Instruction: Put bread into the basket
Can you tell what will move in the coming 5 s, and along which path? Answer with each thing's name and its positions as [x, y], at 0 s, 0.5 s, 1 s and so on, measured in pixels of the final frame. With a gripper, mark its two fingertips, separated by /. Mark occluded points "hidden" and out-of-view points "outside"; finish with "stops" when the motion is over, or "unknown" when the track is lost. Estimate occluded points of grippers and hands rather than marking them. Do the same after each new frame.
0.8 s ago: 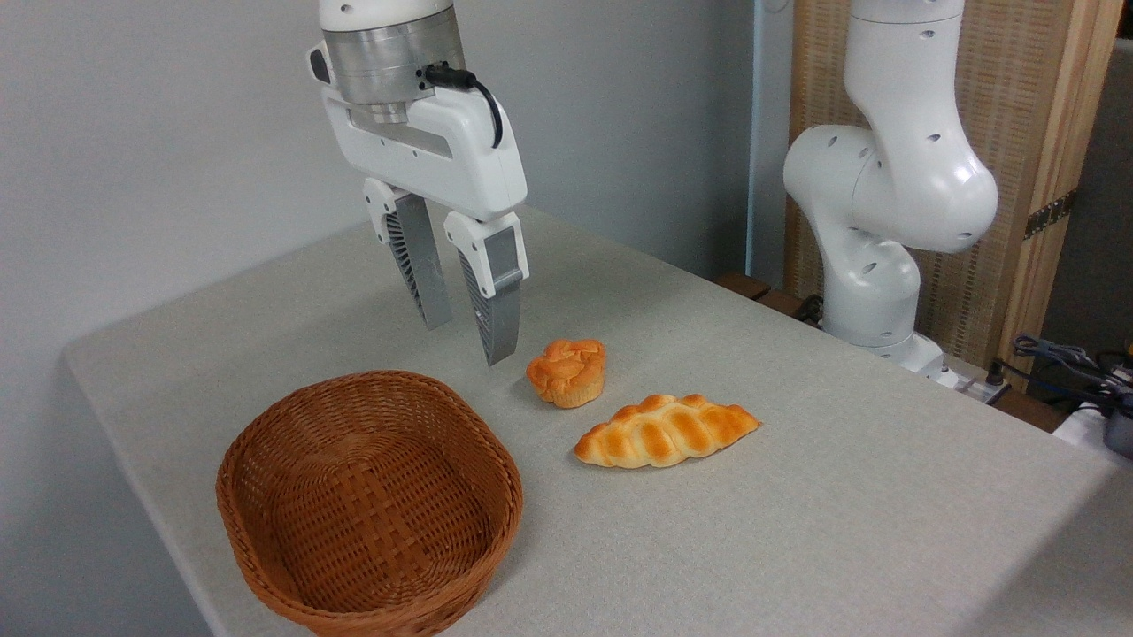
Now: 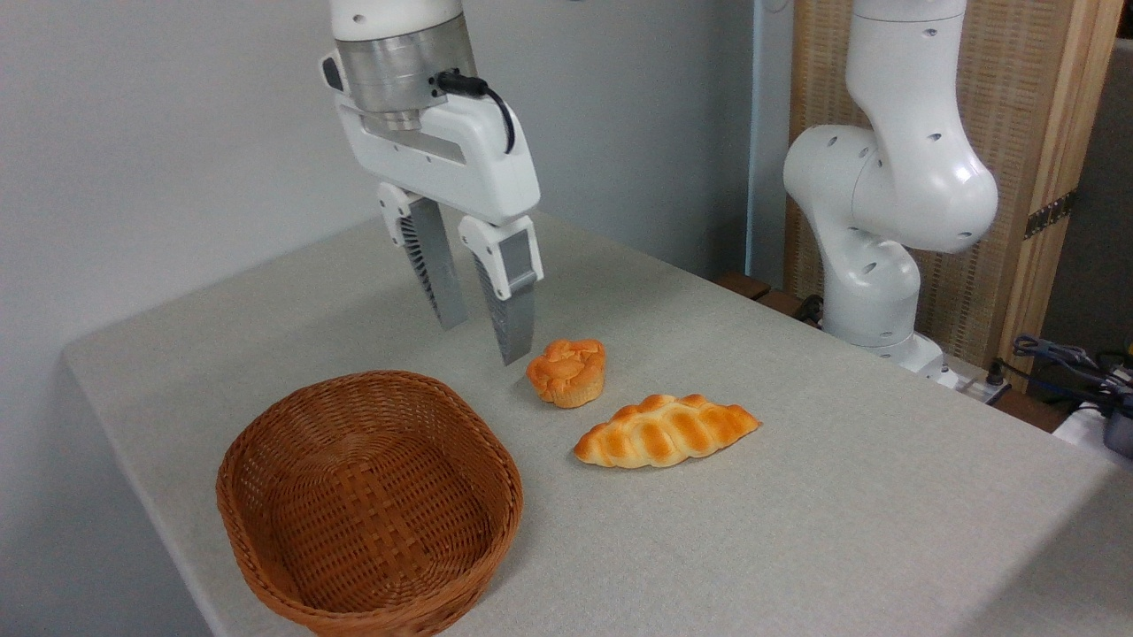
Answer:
round bread roll: [566, 373] [566, 373] [566, 373] [566, 373] [566, 372] [565, 370] [567, 373] [568, 374] [564, 361] [536, 333] [427, 360]
robot gripper: [453, 324]/[517, 357] [484, 329]/[544, 363] [516, 334]/[571, 369] [547, 340]/[598, 375] [549, 345]/[598, 379] [550, 351]/[598, 383] [555, 356]/[591, 380] [558, 358]/[586, 376] [553, 344]/[581, 360] [525, 313]/[551, 327] [415, 336]/[440, 352]

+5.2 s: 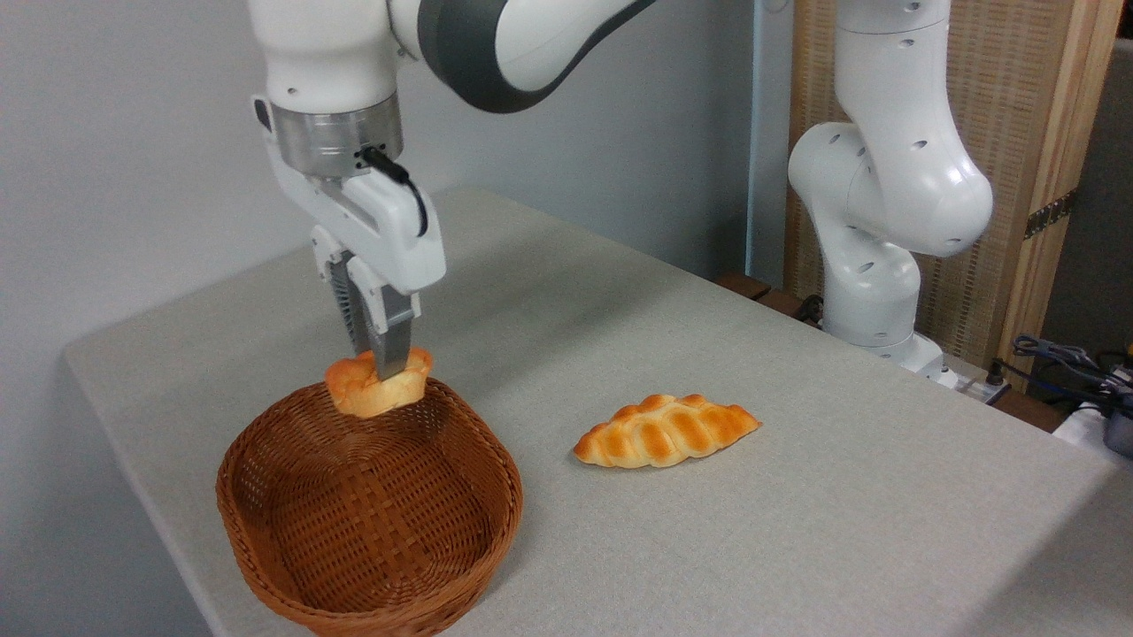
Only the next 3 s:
round bread roll: [379, 382] [359, 480] [390, 529] stops
robot gripper: [366, 357]/[391, 375] [340, 380]/[375, 414] [330, 366]/[372, 405] [351, 333]/[406, 376] [378, 328]/[438, 369] [405, 323]/[470, 363] [421, 320]/[489, 359]

